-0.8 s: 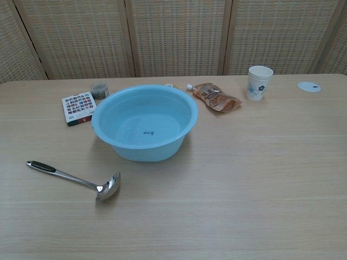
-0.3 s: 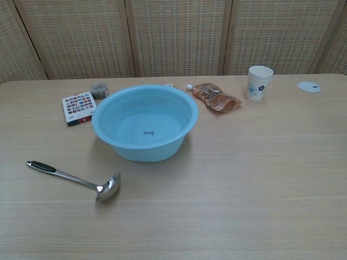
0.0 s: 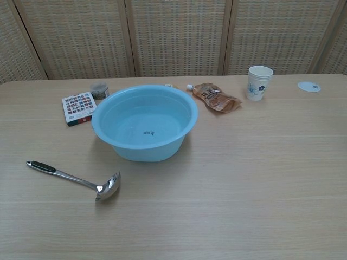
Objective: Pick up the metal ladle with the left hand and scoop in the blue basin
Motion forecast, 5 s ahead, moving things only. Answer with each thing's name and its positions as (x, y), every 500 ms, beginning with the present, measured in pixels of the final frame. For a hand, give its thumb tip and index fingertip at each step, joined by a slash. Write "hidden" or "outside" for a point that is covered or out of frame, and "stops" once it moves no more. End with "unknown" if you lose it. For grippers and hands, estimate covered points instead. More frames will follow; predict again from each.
metal ladle with black grip: (79, 181) (79, 181) (79, 181) (79, 181) (79, 181) (79, 181) (79, 181) (81, 174) (92, 150) (105, 114) (115, 95)
left robot hand: outside (1, 152)/(42, 98) (28, 167)/(49, 147) (34, 164)/(46, 154) (38, 170)/(50, 160) (42, 174)/(53, 165) (44, 171)/(52, 164) (43, 156)/(49, 150) (47, 127)/(54, 120) (59, 92)/(66, 85) (74, 76)/(79, 71)

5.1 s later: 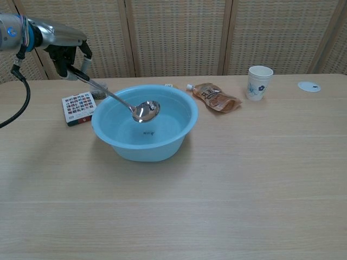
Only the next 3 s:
metal ladle with black grip: (117, 98) (129, 111) (135, 118) (134, 120) (135, 104) (121, 88) (121, 84)
left robot hand: (77, 78)/(82, 74) (92, 86)/(97, 82) (102, 94)/(106, 88) (103, 95)/(107, 90) (101, 83)/(106, 78) (84, 67)/(89, 62) (82, 64)/(87, 58)

